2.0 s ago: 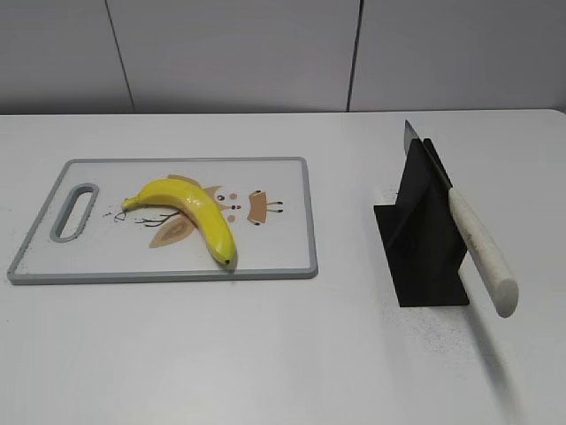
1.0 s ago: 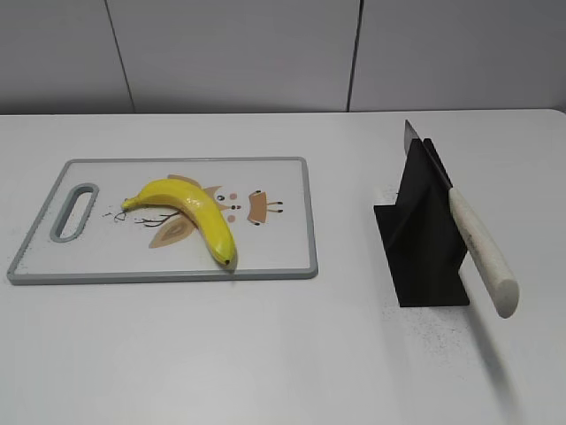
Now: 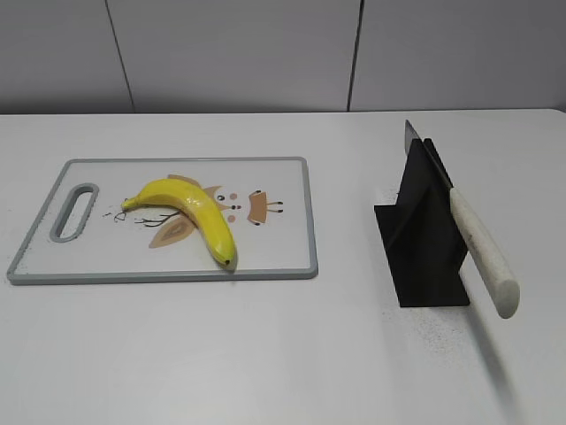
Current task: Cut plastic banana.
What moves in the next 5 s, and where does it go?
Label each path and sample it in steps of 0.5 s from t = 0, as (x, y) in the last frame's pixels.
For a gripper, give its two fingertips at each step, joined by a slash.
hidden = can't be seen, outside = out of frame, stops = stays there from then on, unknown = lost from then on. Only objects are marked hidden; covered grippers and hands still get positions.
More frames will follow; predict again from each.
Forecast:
white-handled knife: (461, 215) (461, 215) (461, 215) (461, 215) (479, 195) (486, 112) (456, 25) (342, 28) (257, 64) (210, 78) (208, 84)
robot's left gripper: outside outside outside outside outside outside outside outside (37, 20)/(43, 68) (102, 53)/(102, 98) (119, 70)/(118, 104)
robot's right gripper: outside (551, 231)/outside (463, 267)/(517, 258) (468, 279)/(486, 279) (484, 246)/(504, 247) (502, 165)/(523, 167) (491, 54)/(507, 47) (413, 53)/(418, 42) (349, 109)/(349, 98) (296, 100)/(295, 91) (304, 106)/(303, 97)

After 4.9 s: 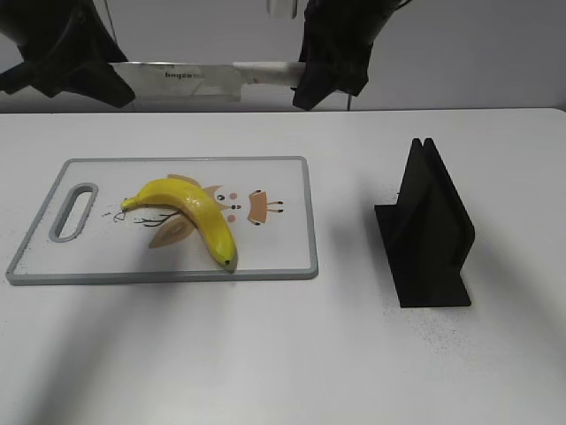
white-handled knife: (208, 81) (210, 94) (206, 97) (216, 186) (219, 190) (215, 155) (220, 132) (219, 116) (240, 64) (309, 13) (365, 36)
robot's left gripper: (123, 66)/(122, 105) (121, 89)/(121, 99) (119, 100)/(119, 102) (140, 188)/(140, 189) (144, 203)/(144, 205) (139, 161)/(139, 163) (135, 132)/(137, 154) (123, 34)/(148, 81) outside/(57, 1) outside outside
robot's right gripper: (300, 104)/(300, 94) (304, 107)/(303, 97) (299, 107)/(298, 97) (297, 193)/(296, 185) (296, 198)/(295, 191) (296, 158)/(296, 150) (296, 134)/(296, 124) (293, 128)/(293, 119) (297, 90)/(302, 82) (333, 29)/(345, 25) (391, 66)/(405, 62)

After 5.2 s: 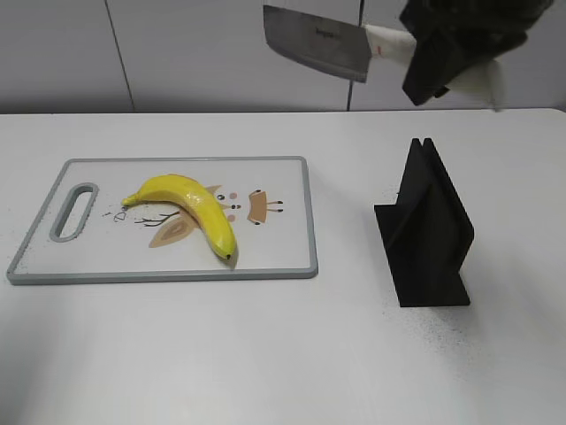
white-handled knife: (379, 52) (445, 136) (482, 170) (500, 170) (491, 175) (490, 173) (484, 178) (478, 184) (458, 212) stops
robot's right gripper: (417, 90)/(432, 86) (479, 181)/(496, 177) (527, 227)/(547, 225) (536, 214)/(556, 215) (511, 222)/(530, 223) (504, 219)/(523, 219) (493, 220)/(512, 221) (486, 230)/(504, 230) (449, 234)/(503, 235) (502, 203)/outside outside

